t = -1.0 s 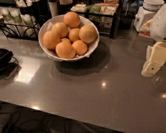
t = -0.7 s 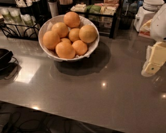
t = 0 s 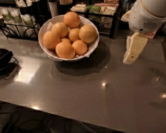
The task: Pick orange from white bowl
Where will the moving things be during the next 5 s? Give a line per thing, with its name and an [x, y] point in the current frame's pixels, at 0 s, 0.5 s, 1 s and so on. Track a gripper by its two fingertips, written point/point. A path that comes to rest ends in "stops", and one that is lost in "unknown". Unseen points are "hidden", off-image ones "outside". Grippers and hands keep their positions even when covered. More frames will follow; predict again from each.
robot gripper: [126, 62]/[121, 20] [120, 58]/[115, 15] [116, 56]/[112, 12] [107, 50]/[105, 10] [103, 47]/[102, 10] [99, 45]/[100, 10] [94, 43]/[96, 10] [90, 41]/[92, 10] [88, 41]/[90, 11] [89, 44]/[91, 17] [88, 44]/[90, 21]

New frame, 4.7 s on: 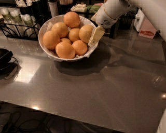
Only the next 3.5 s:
orange: [88, 34] [88, 34] [88, 33] [87, 33] [87, 33] [86, 32] [85, 25] [86, 20]
robot gripper: [89, 45]/[91, 19] [88, 44]/[89, 21] [87, 42]/[88, 23] [86, 41]/[86, 24] [85, 41]/[86, 24] [84, 40]/[85, 22] [84, 35]/[84, 16] [84, 31]/[85, 11]

